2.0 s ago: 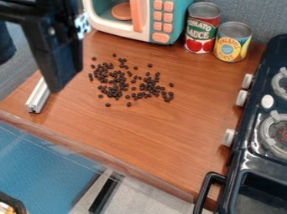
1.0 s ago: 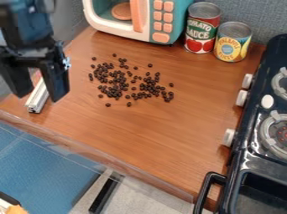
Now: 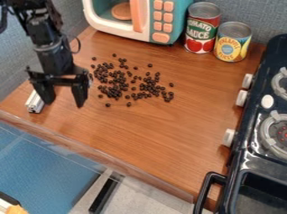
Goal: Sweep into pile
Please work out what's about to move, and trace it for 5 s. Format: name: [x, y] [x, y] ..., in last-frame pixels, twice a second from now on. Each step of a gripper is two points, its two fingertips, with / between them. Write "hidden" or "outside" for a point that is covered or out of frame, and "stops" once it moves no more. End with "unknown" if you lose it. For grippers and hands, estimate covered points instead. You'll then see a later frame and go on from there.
silver aluminum bar: [46, 87] [46, 87] [46, 87] [48, 87] [49, 87] [51, 87] [55, 82] [57, 74] [63, 80] [67, 81] [79, 80]
black robot gripper: [49, 103]/[80, 105] [39, 84]/[71, 85] [26, 83]/[57, 83] [31, 86]/[58, 87] [36, 89]/[59, 91] [42, 92]/[59, 94] [46, 89]/[63, 90] [48, 81]/[65, 82] [54, 87]/[70, 88] [58, 87]/[75, 89] [70, 87]/[87, 88]

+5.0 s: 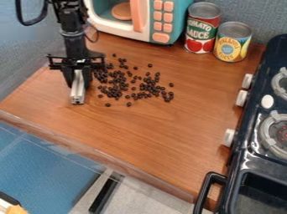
silver aluminum bar: [79, 80] [94, 79] [103, 79] [110, 80] [123, 82] [130, 83] [109, 72] [88, 60] [82, 59] [79, 61] [76, 62]
dark coffee beans: [127, 82] [131, 82] [134, 84] [138, 85] [145, 86] [153, 90] [156, 91] [160, 92] stops
black robot gripper: [70, 87]/[87, 88] [86, 86]/[102, 88] [95, 85]/[111, 87] [102, 86]/[119, 88] [114, 88]/[131, 90] [121, 89]/[138, 91] [100, 78]/[119, 79] [80, 66]/[99, 67] [73, 65]/[91, 67] [69, 66]/[86, 69] [65, 67]/[81, 71]

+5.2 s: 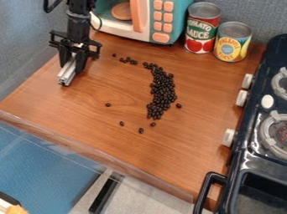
silver aluminum bar: [74, 63] [92, 65] [107, 68] [118, 74] [132, 80] [133, 81] [114, 66] [98, 71] [87, 91] [79, 115] [79, 128]
black robot gripper: [63, 67]/[78, 72] [82, 68]/[97, 74] [97, 70]/[112, 77] [108, 74]/[122, 82] [122, 81]/[135, 89] [123, 83]/[137, 91] [104, 67]/[120, 75] [88, 76]/[106, 80] [77, 101]/[96, 101] [68, 125]/[89, 126] [67, 138]/[88, 139]

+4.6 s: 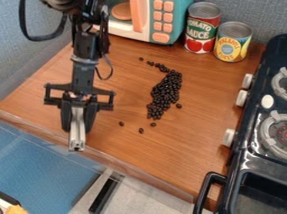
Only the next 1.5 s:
silver aluminum bar: [78, 120] [81, 127] [90, 125] [93, 125]
black robot gripper: [66, 130]/[87, 132] [69, 138]/[90, 138] [79, 135]/[100, 134] [83, 133]/[104, 133]

